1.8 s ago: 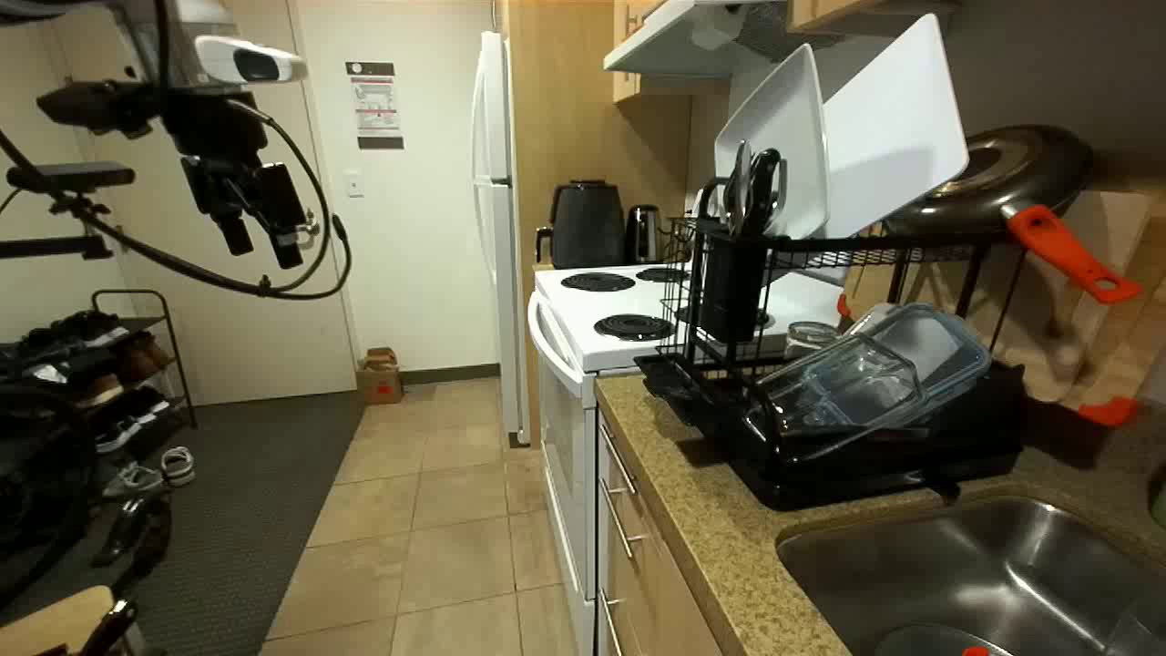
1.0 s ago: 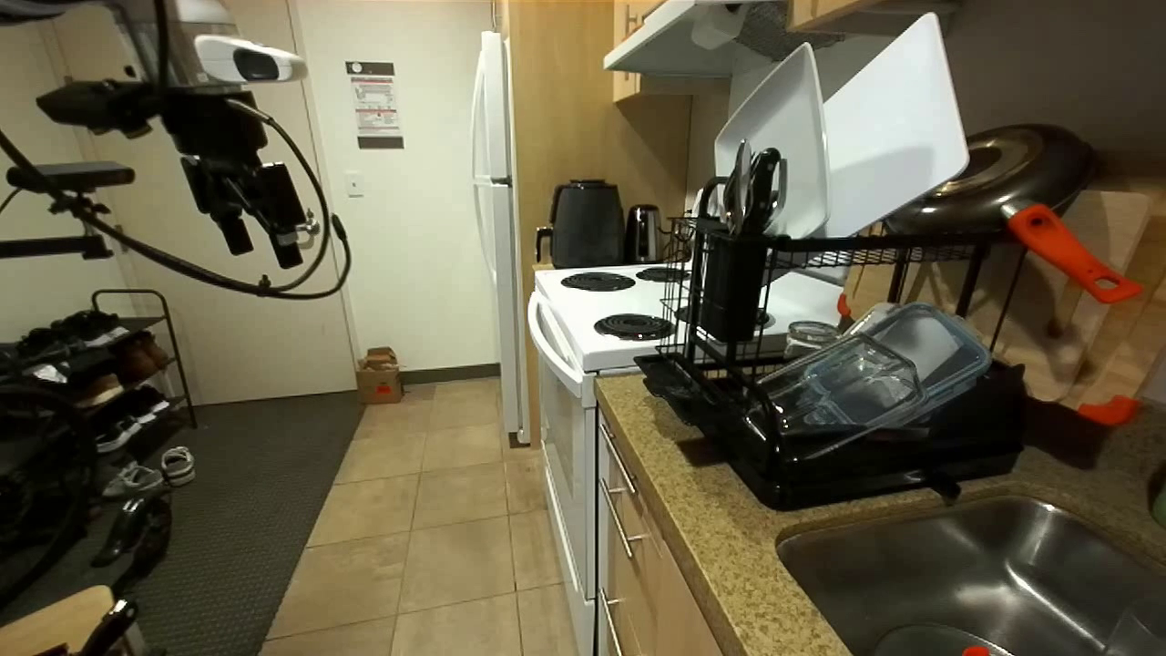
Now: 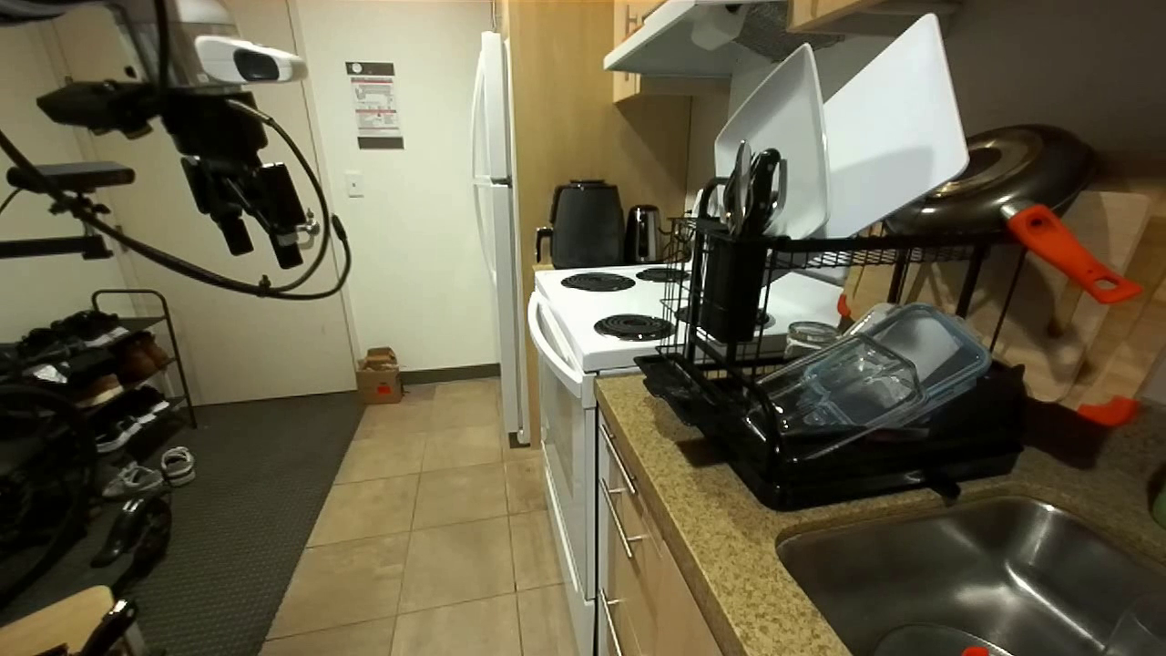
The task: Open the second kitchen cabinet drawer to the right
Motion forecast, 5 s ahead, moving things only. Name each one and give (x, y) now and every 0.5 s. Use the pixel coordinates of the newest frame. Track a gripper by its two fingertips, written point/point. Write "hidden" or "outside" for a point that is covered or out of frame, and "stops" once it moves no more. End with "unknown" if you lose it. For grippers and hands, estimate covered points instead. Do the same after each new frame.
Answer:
gripper: (291, 267)/(247, 255) (291, 267)/(247, 255) (292, 278)/(248, 266) (304, 319)/(261, 307) (329, 355)/(283, 347) (355, 380)/(305, 379) (388, 412)/(334, 420) (425, 452)/(366, 473) (477, 450)/(423, 482) (525, 465)/(478, 501) (542, 479)/(502, 518)

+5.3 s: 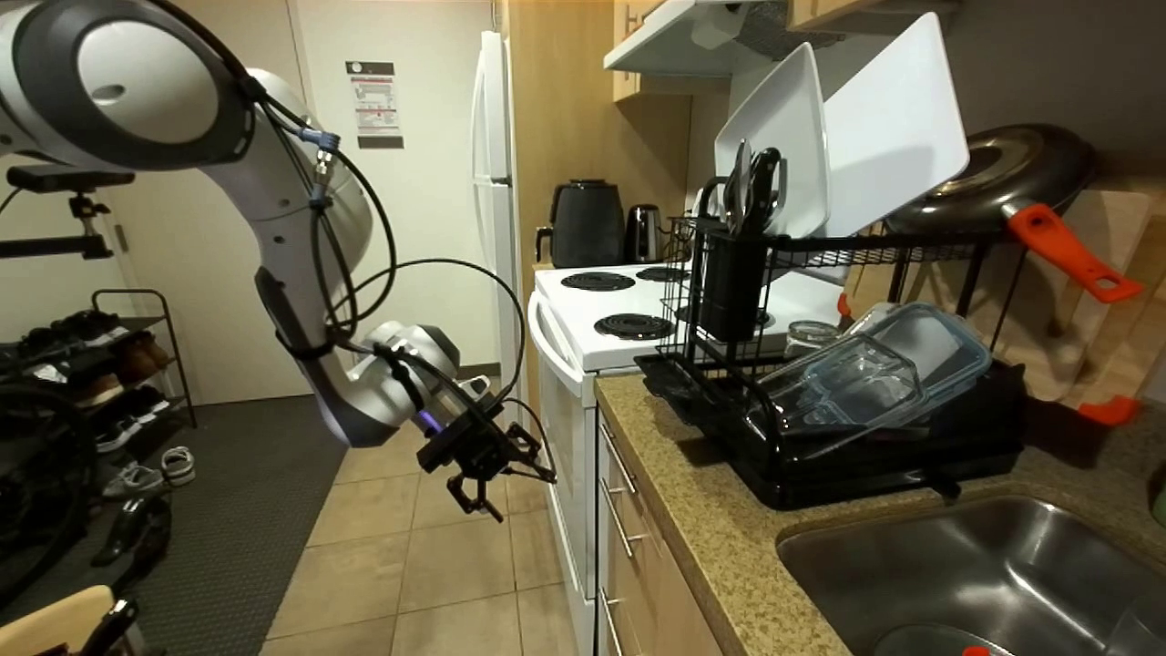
gripper: (544, 481)/(504, 519) (544, 482)/(503, 520) (533, 498)/(496, 538) (556, 493)/(528, 537) (576, 497)/(554, 543) (595, 497)/(576, 541) (603, 503)/(585, 545) (613, 505)/(597, 546) (618, 503)/(603, 544) (626, 501)/(613, 542) (631, 510)/(622, 539)

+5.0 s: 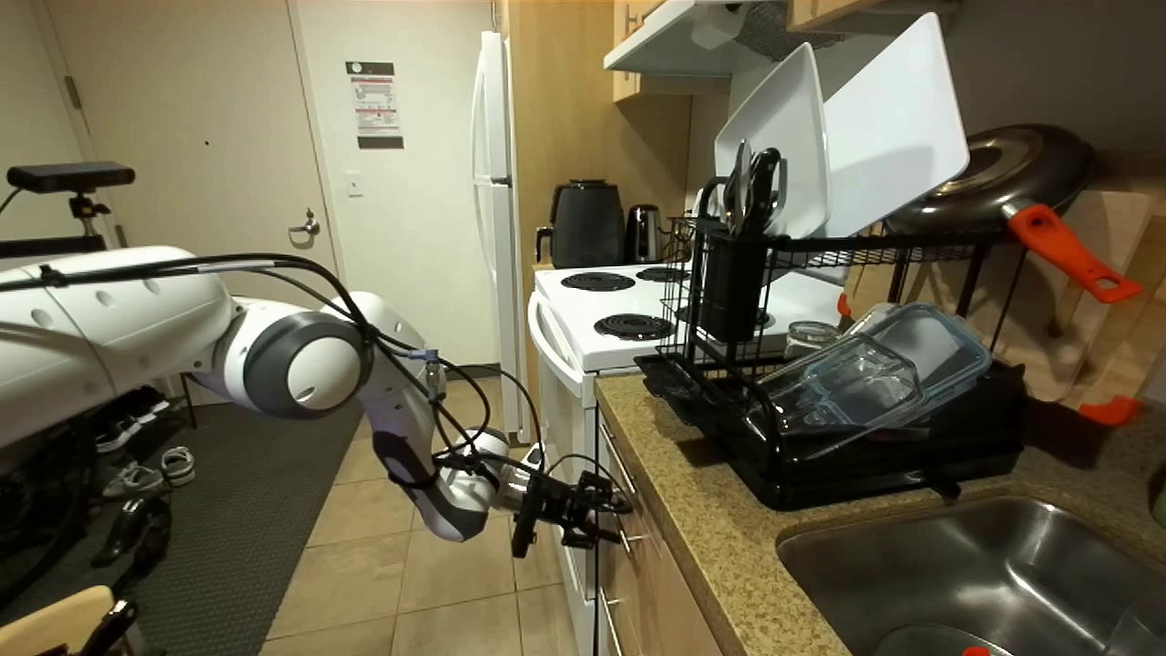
wooden kitchen drawer with metal handle: (632, 543) (632, 543) (632, 543) (622, 551) (611, 560) (603, 567) stops
gripper: (631, 510)/(622, 539) (631, 521)/(629, 529) (629, 522)/(627, 528) (609, 524)/(607, 530) (570, 525)/(566, 537) (543, 510)/(530, 540) (541, 482)/(524, 519) (520, 476)/(495, 509) (513, 459)/(481, 485) (533, 461)/(495, 478) (550, 454)/(509, 471)

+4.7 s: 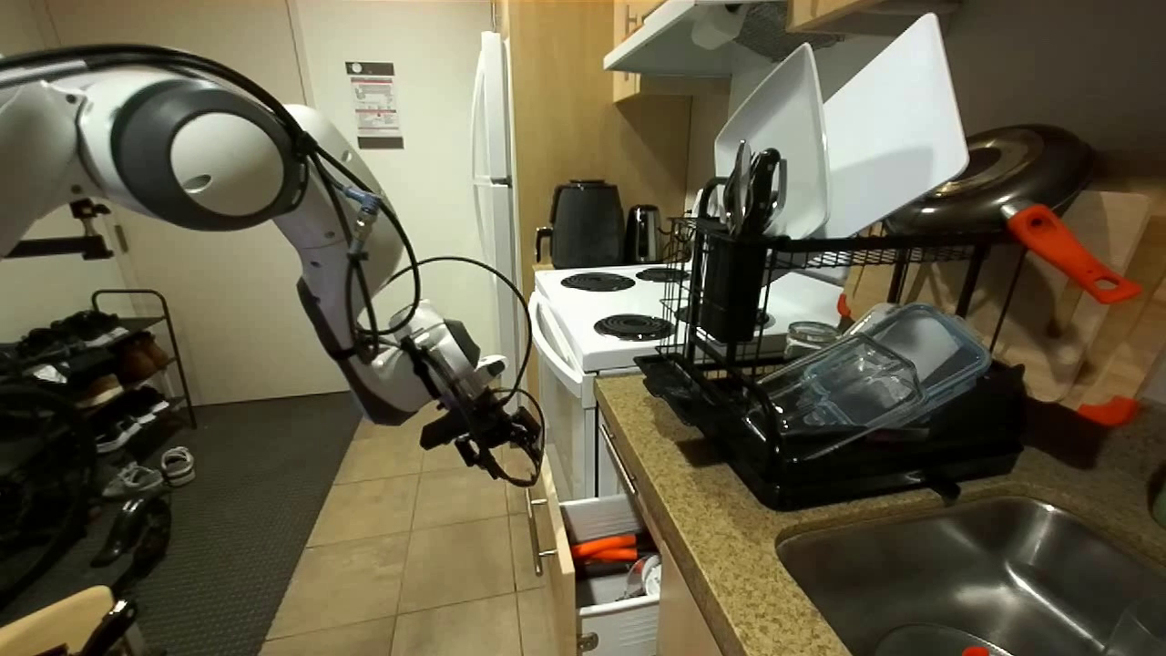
wooden kitchen drawer with metal handle: (603, 567) (603, 567) (603, 567) (603, 567) (598, 568) (583, 572) (565, 575) (549, 577) (536, 580) stops
gripper: (539, 460)/(500, 475) (555, 454)/(513, 473) (563, 477)/(521, 500) (572, 501)/(529, 524) (556, 512)/(510, 527) (520, 509)/(474, 516) (493, 510)/(447, 516) (464, 530)/(414, 536) (441, 546)/(387, 553) (444, 547)/(389, 559) (483, 510)/(435, 531)

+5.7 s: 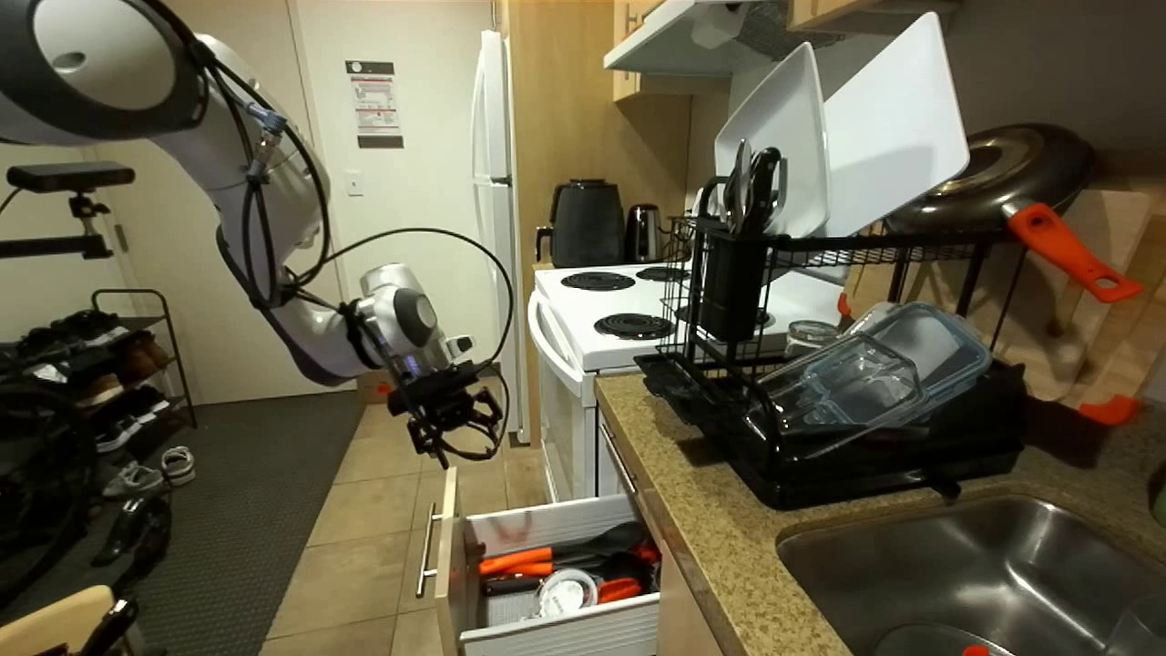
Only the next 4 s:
gripper: (496, 447)/(449, 467) (483, 427)/(433, 441) (476, 416)/(427, 426) (471, 407)/(426, 412) (453, 402)/(407, 409) (434, 388)/(386, 394) (418, 376)/(369, 380) (414, 359)/(363, 363) (409, 346)/(355, 351)

